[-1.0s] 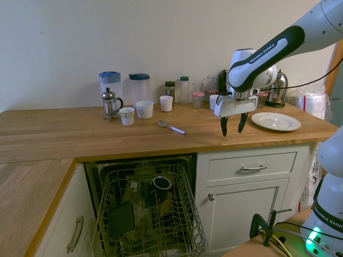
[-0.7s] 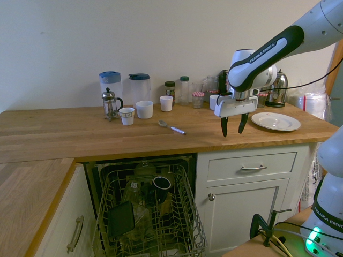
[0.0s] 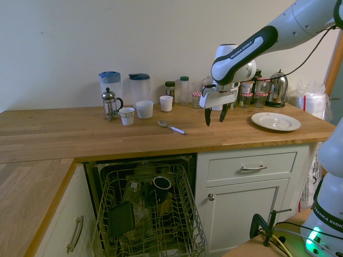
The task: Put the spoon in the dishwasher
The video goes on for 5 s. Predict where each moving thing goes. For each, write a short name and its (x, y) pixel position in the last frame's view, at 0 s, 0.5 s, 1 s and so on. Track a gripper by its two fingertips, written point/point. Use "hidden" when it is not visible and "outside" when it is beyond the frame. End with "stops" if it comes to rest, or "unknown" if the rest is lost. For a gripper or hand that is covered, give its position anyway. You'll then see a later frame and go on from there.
metal spoon with white handle: (171, 127) (171, 127) (171, 127) (171, 127) (171, 127) (171, 127) (171, 127) (171, 127) (172, 127) (172, 126) (173, 119)
robot gripper: (208, 126)/(221, 122) (177, 120)/(188, 115) (174, 121)/(184, 116) (169, 123)/(179, 119) (167, 126)/(177, 121) (167, 128)/(176, 124) (166, 130)/(175, 126) (167, 129)/(173, 127) (169, 128)/(171, 127) (170, 126)/(171, 125) (171, 120)/(173, 119)

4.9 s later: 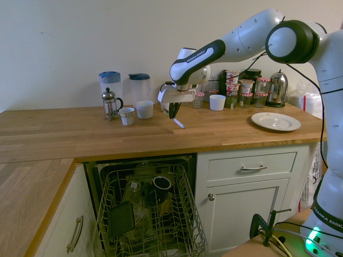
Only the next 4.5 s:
metal spoon with white handle: (174, 118) (172, 126) (170, 134) (169, 145) (173, 171) (176, 197) (178, 216) (176, 219) (171, 229) (167, 239)
robot gripper: (171, 119)/(173, 118) (169, 127)/(172, 126) (168, 135)/(170, 134) (167, 146)/(170, 145) (171, 170)/(174, 170) (174, 195)/(177, 194) (176, 214)/(179, 213) (174, 216)/(177, 215) (170, 217)/(176, 217) (168, 218)/(176, 217)

